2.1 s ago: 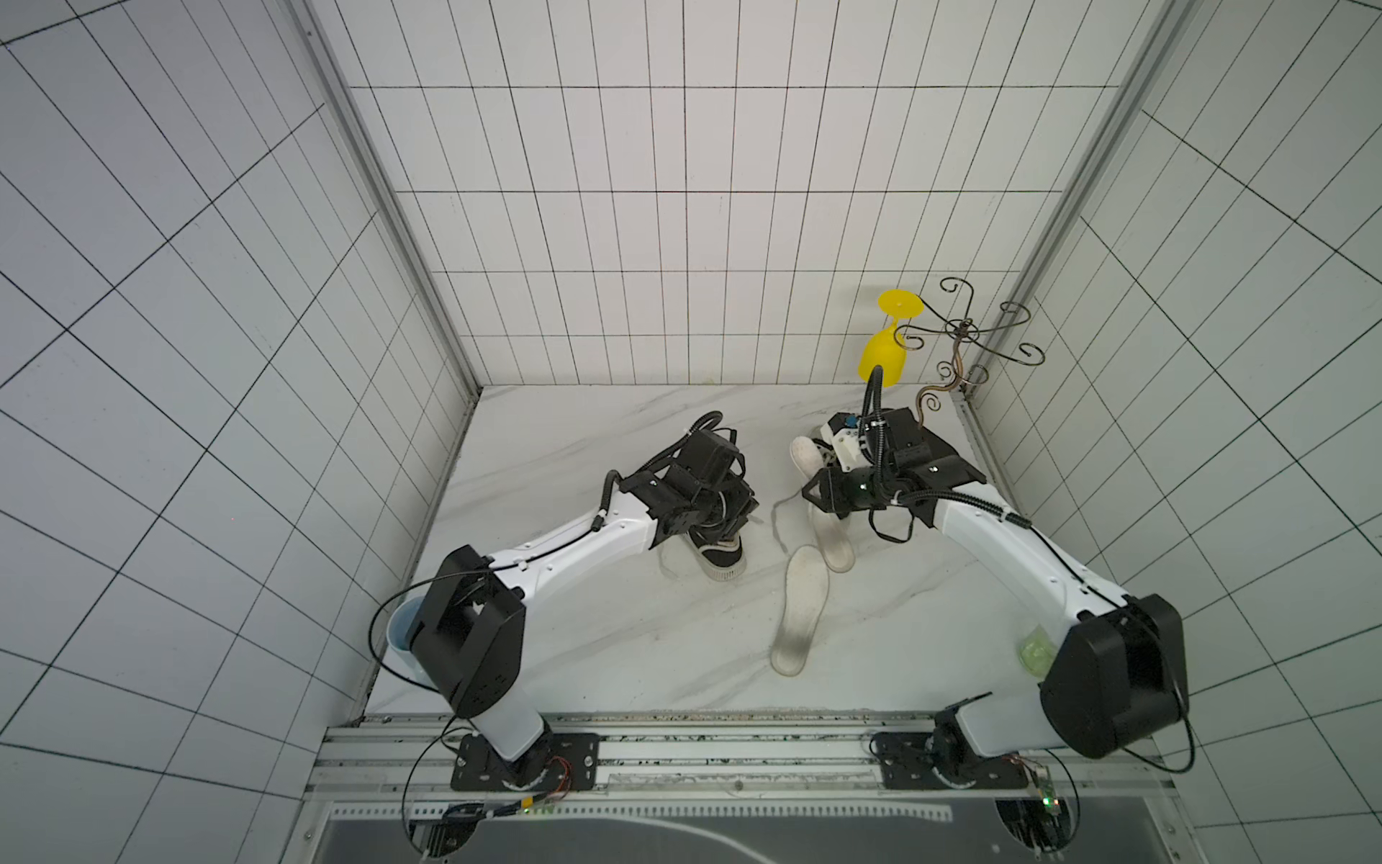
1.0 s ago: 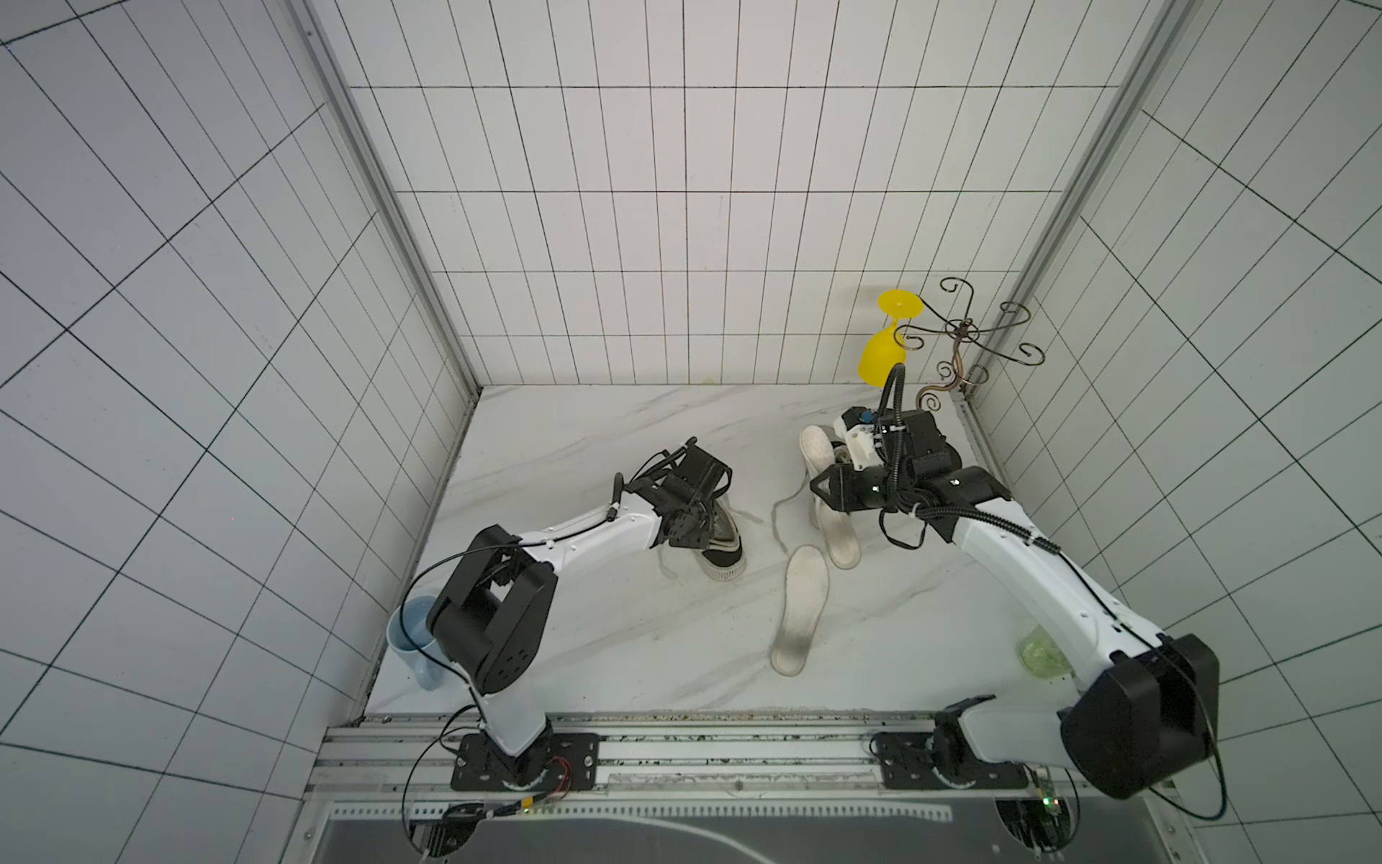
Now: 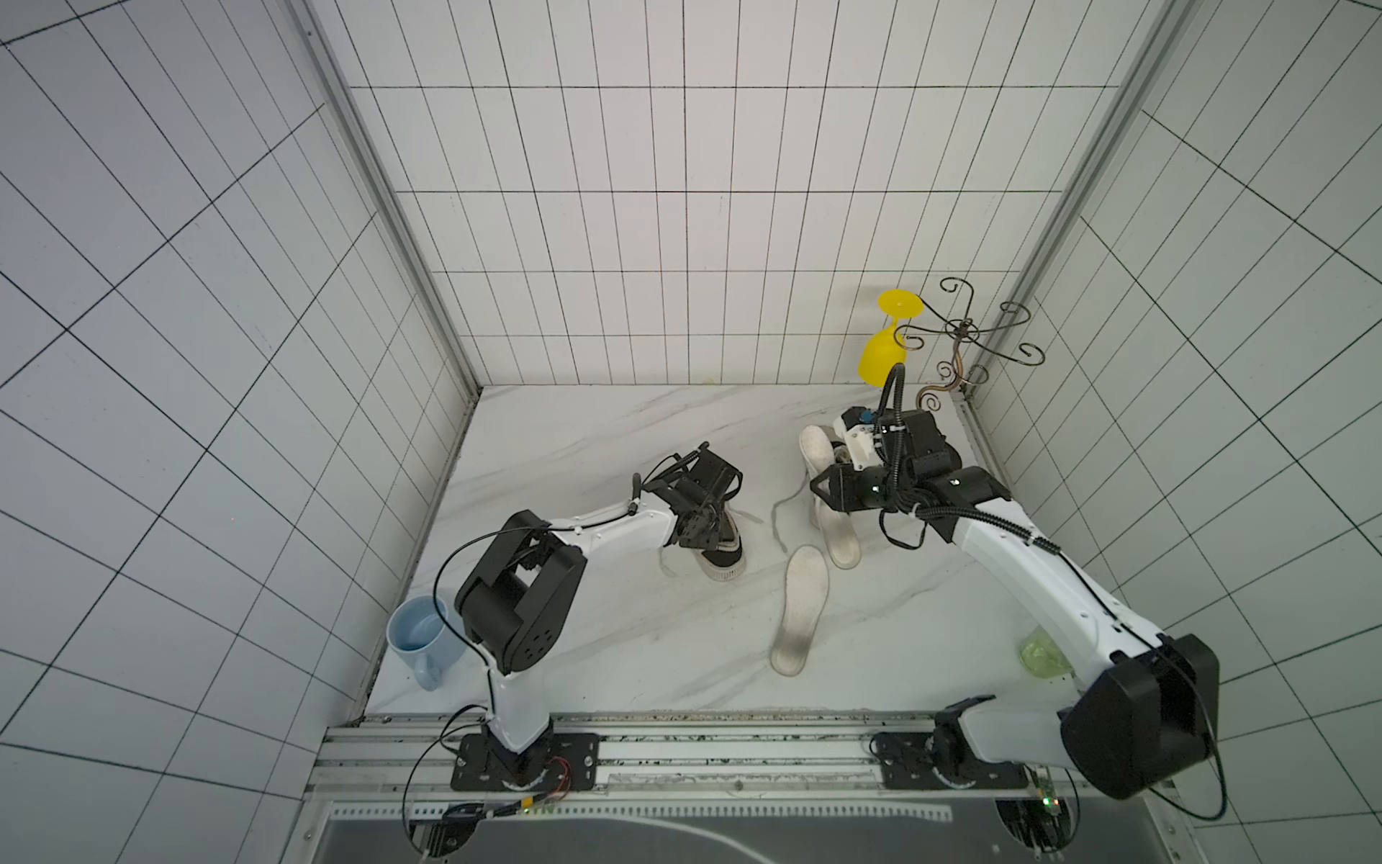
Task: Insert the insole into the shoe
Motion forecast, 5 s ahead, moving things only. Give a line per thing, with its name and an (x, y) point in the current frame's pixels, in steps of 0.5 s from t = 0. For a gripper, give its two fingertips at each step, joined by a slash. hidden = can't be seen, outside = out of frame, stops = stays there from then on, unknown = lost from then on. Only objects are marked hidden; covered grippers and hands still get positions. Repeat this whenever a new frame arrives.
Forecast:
white insole: (829, 497) (829, 497) (823, 504) (793, 533) (767, 573) (753, 579) (741, 562) (745, 566) (741, 542) (745, 521) (729, 523)
robot's left gripper: (712, 527)/(713, 510) (706, 518)/(706, 518) (697, 504)/(697, 504) (706, 490)/(706, 490) (714, 488)/(714, 488) (716, 492)/(716, 492) (720, 495)/(720, 495) (722, 493)/(722, 493) (728, 492)/(728, 492) (724, 490)/(724, 490) (717, 501)/(717, 501)
robot's right gripper: (812, 485)/(827, 484) (812, 484)/(827, 483) (810, 489)/(825, 488) (768, 526)/(780, 521) (742, 565)/(753, 566) (730, 574)/(741, 580) (718, 540)/(729, 546) (726, 546)/(738, 552) (724, 520)/(738, 525) (733, 501)/(749, 501) (725, 483)/(741, 479)

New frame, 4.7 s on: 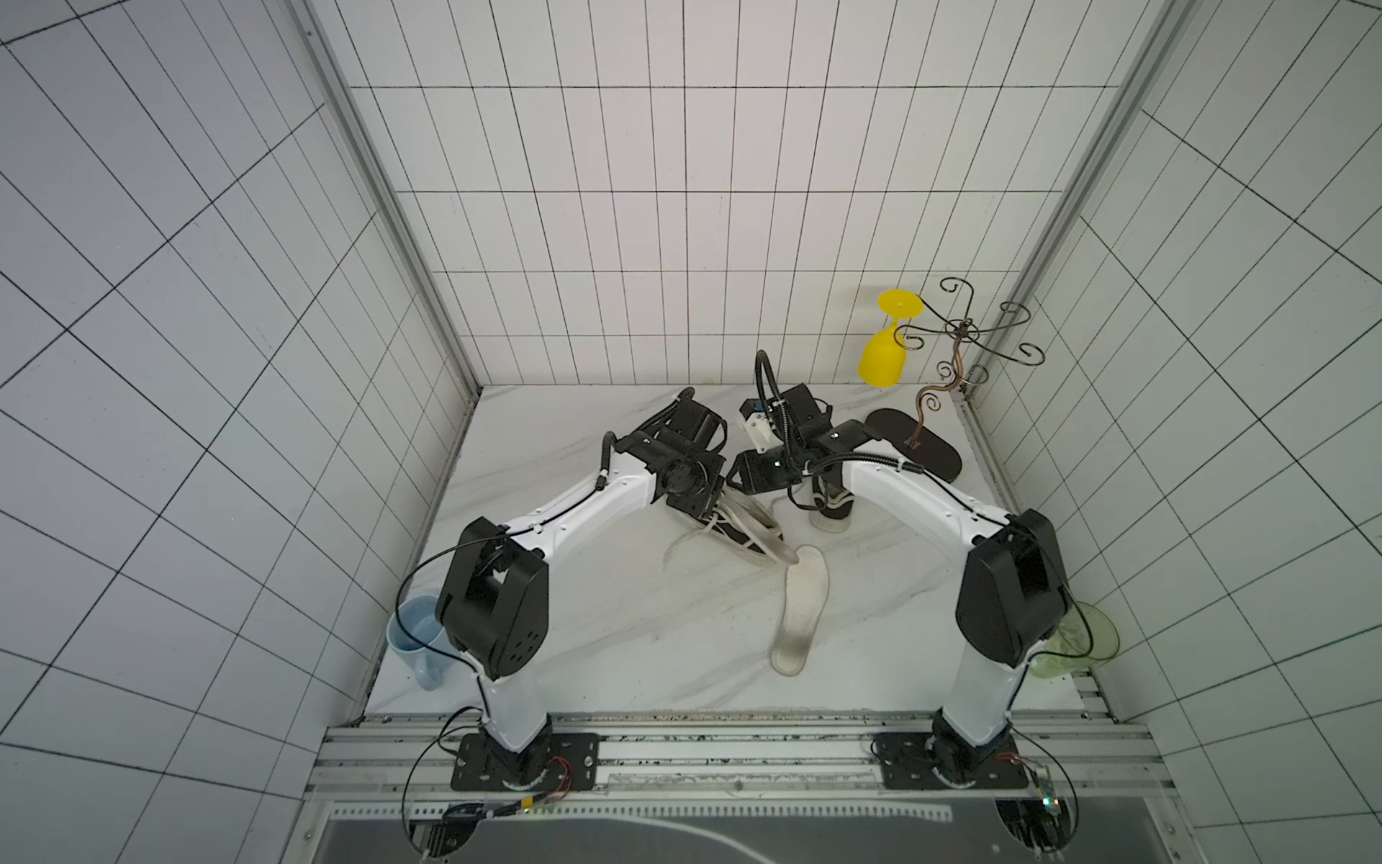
white insole: (749, 521) (716, 525) (689, 529) (691, 528) (693, 523) (693, 523) (693, 523) (696, 522) (702, 517) stops
black sneaker with white laces: (730, 516) (717, 522) (706, 527) (706, 524) stops
robot's left gripper: (719, 491)/(719, 491) (716, 502)/(716, 502) (712, 492)/(712, 492) (716, 486)/(716, 484) (695, 486)/(698, 476) (684, 481)/(692, 468) (662, 520)/(683, 510) (670, 533)/(684, 530) (680, 547)/(680, 547) (699, 513)/(699, 513) (681, 521)/(681, 521)
robot's right gripper: (727, 482)/(741, 480) (743, 502)/(758, 502) (737, 547)/(752, 558) (733, 544)/(754, 552) (719, 494)/(741, 495) (712, 508)/(738, 495) (707, 498)/(729, 486) (708, 485)/(717, 479) stops

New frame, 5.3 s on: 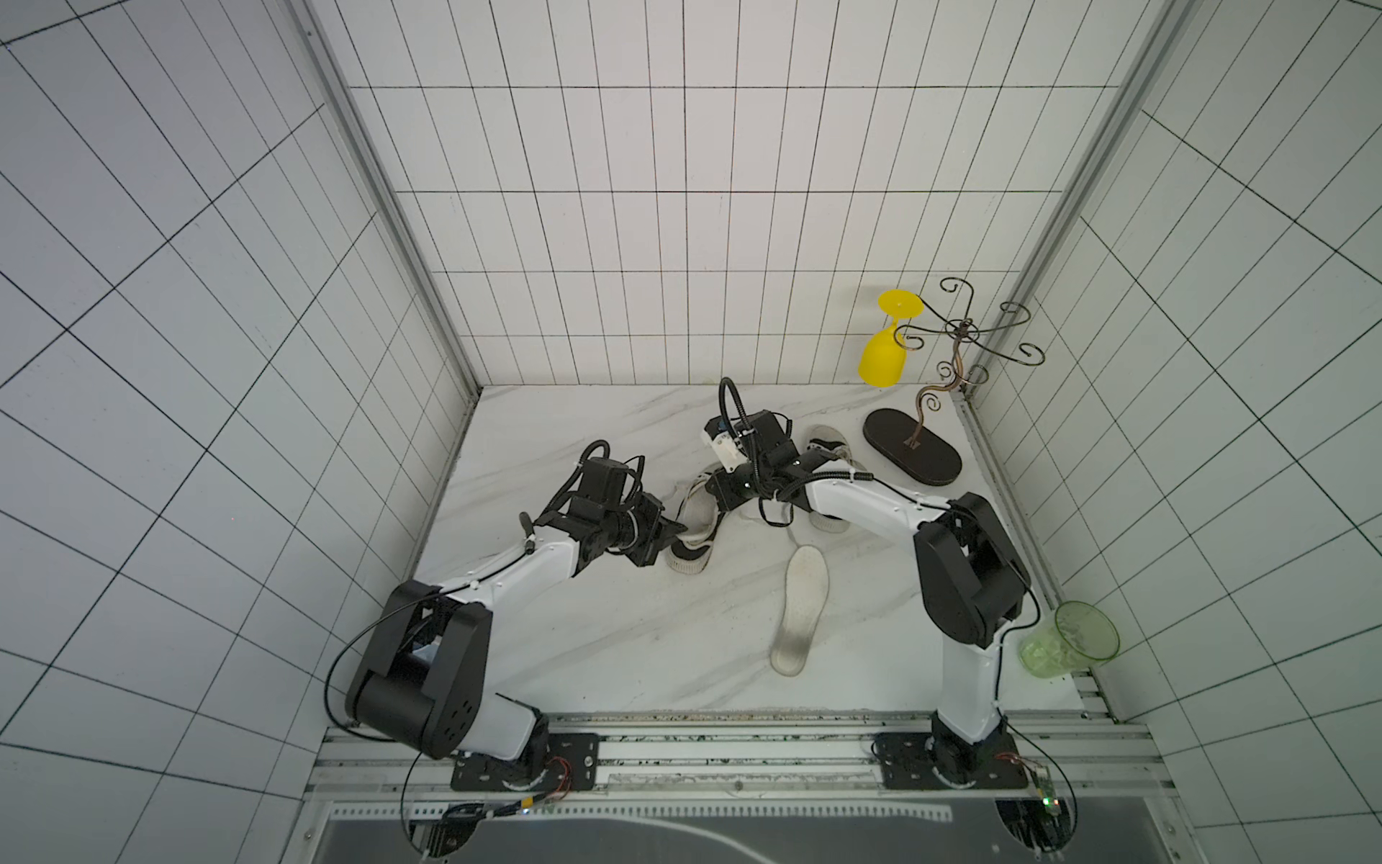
robot's left gripper: (685, 528)/(685, 528) (691, 518)/(691, 518) (675, 517)/(691, 509) (684, 505)/(695, 503) (696, 509)/(696, 509) (695, 517)/(695, 517) (696, 515)/(696, 515) (704, 503)/(704, 503) (708, 500)/(709, 499) (685, 491)/(698, 485) (665, 533)/(682, 523)

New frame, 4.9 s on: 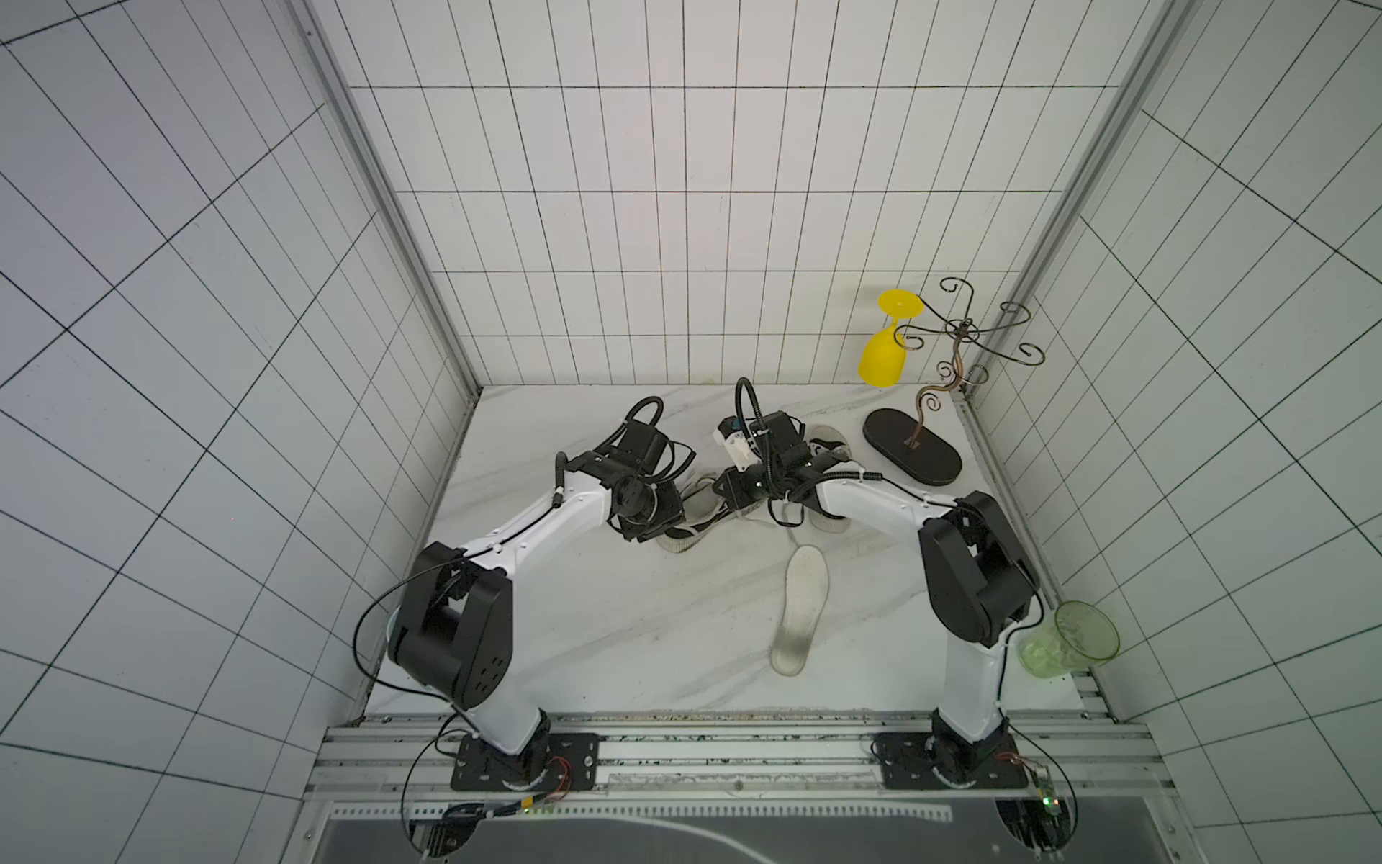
robot's left gripper: (664, 528)/(682, 519) (684, 512)/(684, 512) (688, 503)/(688, 503) (680, 493)/(686, 491) (662, 487)/(681, 486) (656, 503)/(675, 502) (650, 502)/(668, 502) (654, 496)/(665, 495) (667, 501)/(668, 501) (679, 490)/(679, 490) (669, 489)/(678, 490)

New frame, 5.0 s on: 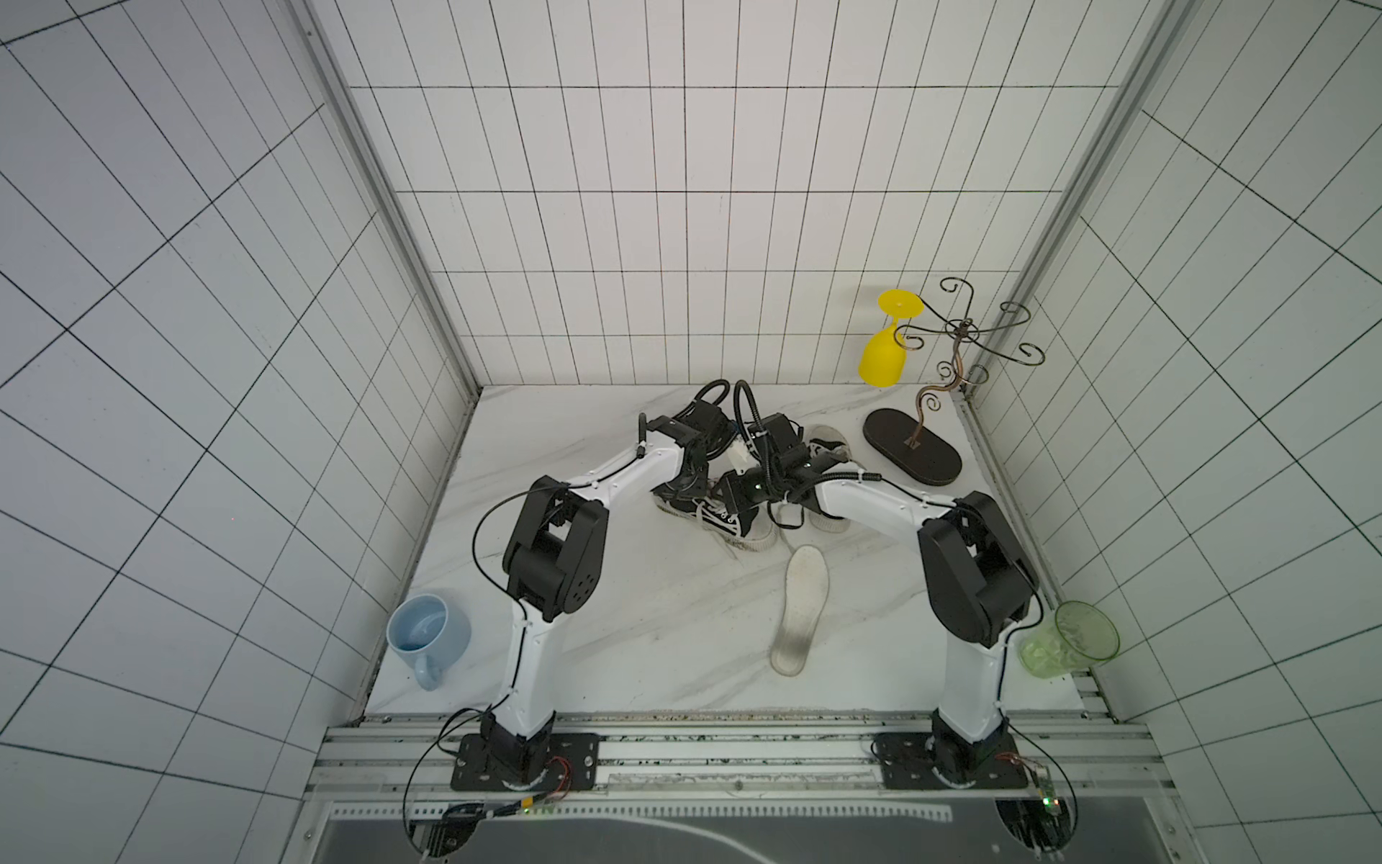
black sneaker with white laces: (713, 512) (706, 510) (705, 510) (705, 510) (703, 508) (697, 502) (691, 495) (663, 436) (663, 448) stops
robot's left gripper: (669, 489)/(678, 490) (662, 482)/(683, 484) (647, 484)/(670, 487) (647, 472)/(665, 474) (647, 478)/(663, 480) (643, 481)/(656, 485) (642, 484)/(642, 484) (618, 464)/(619, 464) (627, 481)/(636, 468) (620, 462)/(638, 442) (703, 496)/(731, 493)
robot's right gripper: (711, 494)/(712, 493) (713, 492)/(715, 492) (712, 492)/(713, 492) (712, 492)/(713, 492) (712, 492)/(713, 492) (712, 494)/(714, 494) (701, 486)/(713, 482) (735, 416)/(752, 415) (746, 428)/(764, 427) (768, 431)/(788, 433) (843, 465)/(864, 471)

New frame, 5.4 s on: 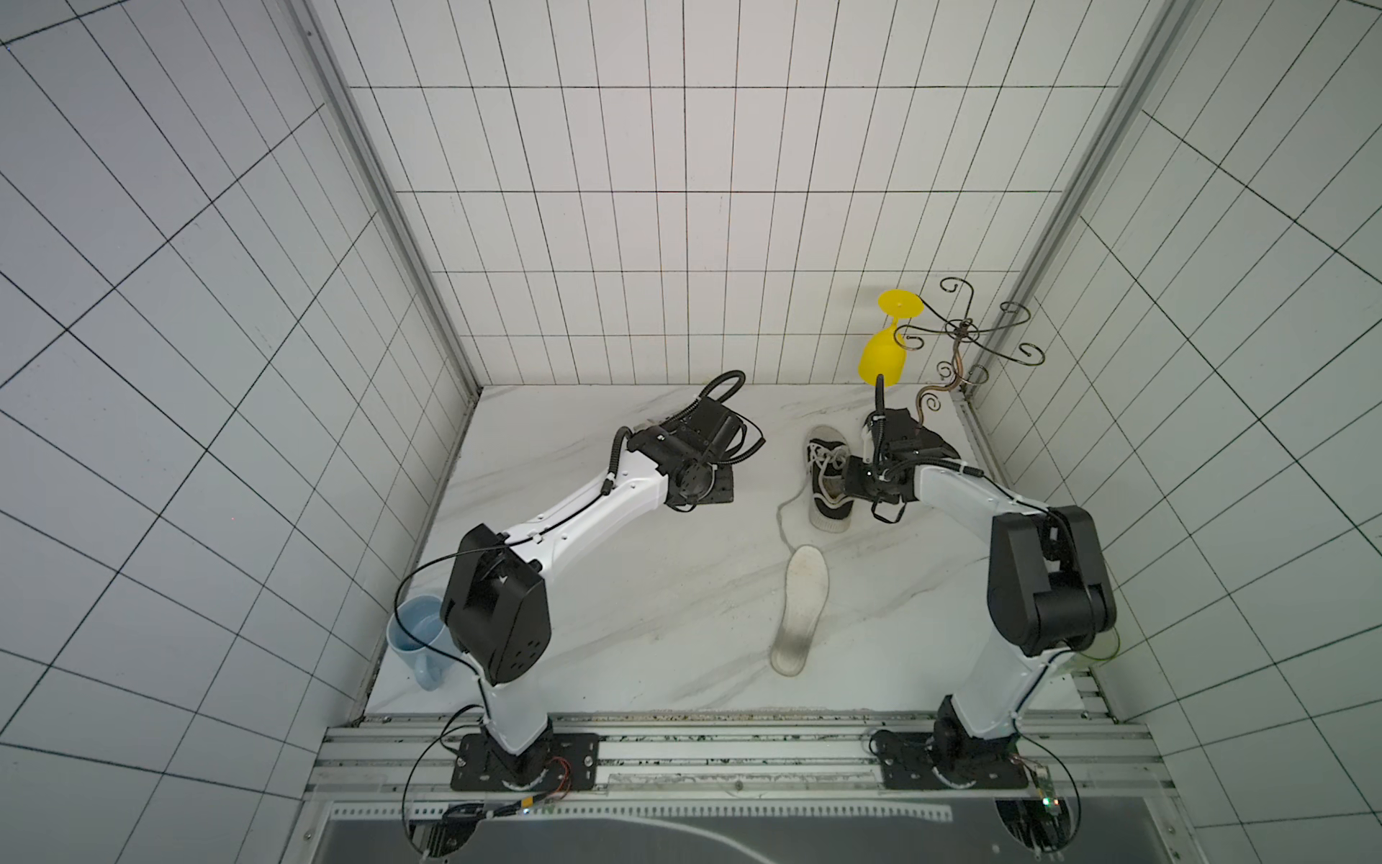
black sneaker with white laces: (829, 477) (788, 502) (746, 527) (720, 545) (717, 546) (717, 539) (723, 546) (731, 553) stops
robot's left gripper: (696, 489)/(723, 487) (671, 475)/(698, 473) (668, 495)/(698, 492) (678, 548)/(707, 544) (688, 540)/(706, 539) (699, 537)/(699, 537) (686, 561)/(686, 561) (681, 556)/(692, 553) (729, 500)/(743, 503) (741, 543)/(750, 549) (733, 538)/(749, 552)
robot's right gripper: (845, 484)/(854, 486) (819, 476)/(821, 476) (751, 510)/(753, 510) (730, 544)/(737, 547) (727, 541)/(743, 543) (737, 525)/(739, 525) (757, 553)/(758, 553) (761, 549)/(763, 549) (763, 540)/(764, 540) stops

